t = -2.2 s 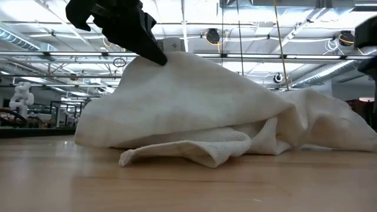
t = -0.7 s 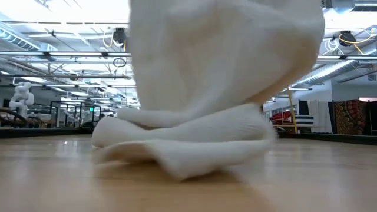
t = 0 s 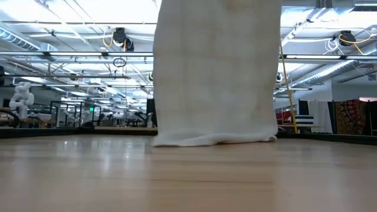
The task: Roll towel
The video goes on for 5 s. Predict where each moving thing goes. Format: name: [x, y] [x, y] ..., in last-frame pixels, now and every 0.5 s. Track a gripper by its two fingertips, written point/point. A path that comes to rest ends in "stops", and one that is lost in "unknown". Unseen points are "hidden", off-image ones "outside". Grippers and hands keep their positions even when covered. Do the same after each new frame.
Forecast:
cream towel: [216, 69] [171, 71] [174, 80] [178, 90] [181, 100] [175, 111] [169, 121] [168, 124] [168, 124] [178, 122] [186, 120]
robot's left gripper: outside outside outside outside [153, 27]/[153, 27] [164, 64]/[164, 65] [160, 72]/[160, 73] stops
robot's right gripper: outside outside outside outside [227, 33]/[227, 33] [233, 69]/[233, 69] [256, 63]/[258, 68] [303, 97]/[298, 105] [295, 143]/[290, 142] [281, 139]/[280, 139] [290, 86]/[290, 87]

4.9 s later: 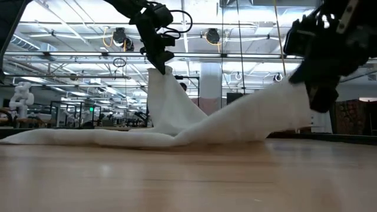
cream towel: [190, 118] [178, 126] [190, 129] [195, 130] [191, 133] [188, 137] [188, 137] [187, 137] [186, 141] [186, 146] [187, 150]
robot's left gripper: [162, 73]/[163, 73] [162, 73]/[163, 73] [164, 74]/[165, 74] [164, 74]/[164, 74] [164, 75]/[164, 75] [164, 77]/[164, 77] [169, 74]/[169, 74] [172, 83]/[172, 83] [161, 95]/[160, 95] [149, 101]/[147, 101] [159, 50]/[163, 58]
robot's right gripper: [290, 81]/[290, 81] [295, 125]/[295, 126] [333, 134]/[332, 137] [309, 91]/[307, 93] [341, 158]/[341, 158] [360, 113]/[360, 113] [260, 80]/[260, 80] [242, 90]/[242, 90] [239, 118]/[241, 120] [235, 107]/[237, 109] [250, 123]/[251, 124]

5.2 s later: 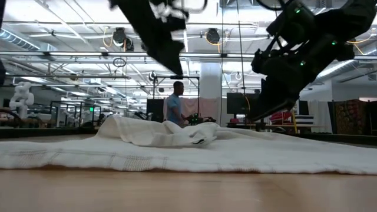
cream towel: [187, 150] [187, 150] [187, 150] [187, 150] [187, 150] [187, 150] [189, 149] [191, 147] [193, 145] stops
robot's left gripper: [172, 73]/[181, 78] [170, 117]/[183, 117] [173, 134]/[183, 134] [177, 134]/[177, 134] [172, 132]/[183, 130] [173, 137]/[184, 136] [182, 135]/[183, 135] [208, 89]/[208, 89] [233, 83]/[233, 83] [239, 91]/[239, 91] [238, 91]/[238, 91]
robot's right gripper: [248, 118]/[250, 120] [245, 109]/[247, 111] [244, 108]/[246, 109] [241, 103]/[243, 105] [241, 103]/[243, 104] [242, 103]/[244, 104] [242, 102]/[243, 103] [244, 90]/[245, 91] [268, 66]/[265, 68] [245, 80]/[241, 81] [240, 88]/[231, 93]

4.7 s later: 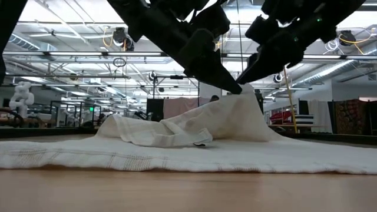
cream towel: [193, 145] [194, 145] [194, 145] [194, 145] [194, 145] [195, 145] [196, 143] [197, 141] [197, 140] [194, 132] [191, 124]
robot's left gripper: [239, 91]/[239, 91] [238, 92]/[238, 92] [238, 92]/[238, 92] [238, 92]/[238, 92] [233, 94]/[233, 94] [217, 98]/[221, 99] [171, 106]/[170, 105] [166, 131]/[165, 137] [156, 135]/[156, 135] [115, 64]/[115, 64] [78, 21]/[78, 21]
robot's right gripper: [238, 81]/[233, 84] [239, 90]/[233, 94] [248, 86]/[242, 93] [244, 86]/[234, 98] [243, 93]/[242, 93] [256, 93]/[256, 93] [265, 74]/[264, 74] [270, 73]/[270, 73] [274, 70]/[273, 70] [288, 58]/[288, 59] [322, 53]/[321, 54]

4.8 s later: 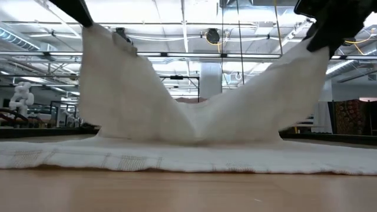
cream towel: [191, 124] [191, 124] [188, 127] [186, 128] [187, 145] [188, 157] [188, 157] [188, 157] [189, 157] [190, 159] [193, 162]
robot's left gripper: [91, 26]/[91, 26] [55, 27]/[55, 27] [28, 35]/[28, 35] [15, 28]/[15, 28] [22, 25]/[13, 20] outside outside outside outside stops
robot's right gripper: [310, 51]/[309, 52] [342, 52]/[341, 52] [370, 53]/[369, 54] outside outside outside/[371, 68] outside outside outside outside outside

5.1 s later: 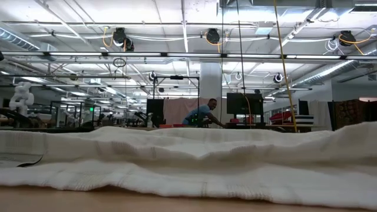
cream towel: [194, 163] [198, 164] [193, 165] [189, 167] [190, 170] [190, 170] [190, 170] [193, 163] [198, 151] [202, 142] [205, 143]
robot's left gripper: outside outside outside outside outside [61, 54]/[44, 62] outside [231, 103]/[236, 108] [178, 149]/[179, 153] [183, 103]/[186, 104] [248, 44]/[263, 31]
robot's right gripper: outside outside outside outside outside outside outside outside outside [344, 89]/[344, 89] [357, 93]/[356, 93]

